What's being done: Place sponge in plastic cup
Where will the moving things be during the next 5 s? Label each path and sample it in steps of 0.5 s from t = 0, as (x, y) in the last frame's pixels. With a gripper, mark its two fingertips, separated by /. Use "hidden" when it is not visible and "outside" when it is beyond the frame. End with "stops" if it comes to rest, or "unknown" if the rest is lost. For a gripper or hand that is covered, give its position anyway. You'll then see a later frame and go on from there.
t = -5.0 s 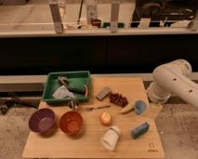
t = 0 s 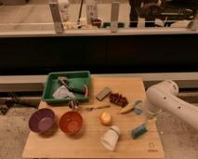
blue-green sponge: (140, 131) (139, 130) (139, 130) (138, 130) (138, 129) (137, 129) (137, 128) (136, 128) (136, 128) stops
robot's right gripper: (148, 127)/(136, 107) (146, 128)/(135, 108) (145, 129)/(135, 109) (144, 129)/(135, 111) (143, 128)/(134, 112) (142, 128)/(134, 112) (142, 129)/(133, 112) (136, 122)/(133, 115) (133, 120)/(132, 117) (133, 120)/(131, 116) (133, 122)/(129, 114)

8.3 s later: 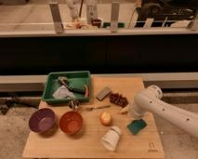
robot's right gripper: (131, 121)/(127, 111) (131, 119)/(128, 112) (138, 126)/(128, 108) (142, 131)/(130, 112) (144, 133)/(130, 114) (144, 132)/(130, 115) (144, 133)/(130, 115) (144, 133)/(130, 115) (143, 132)/(131, 116) stops

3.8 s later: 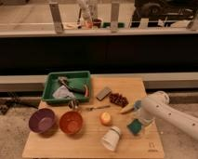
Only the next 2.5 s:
robot's right gripper: (143, 132)/(131, 116) (143, 131)/(131, 117) (143, 131)/(132, 117) (143, 131)/(132, 117) (142, 130)/(133, 118) (140, 127)/(135, 120)

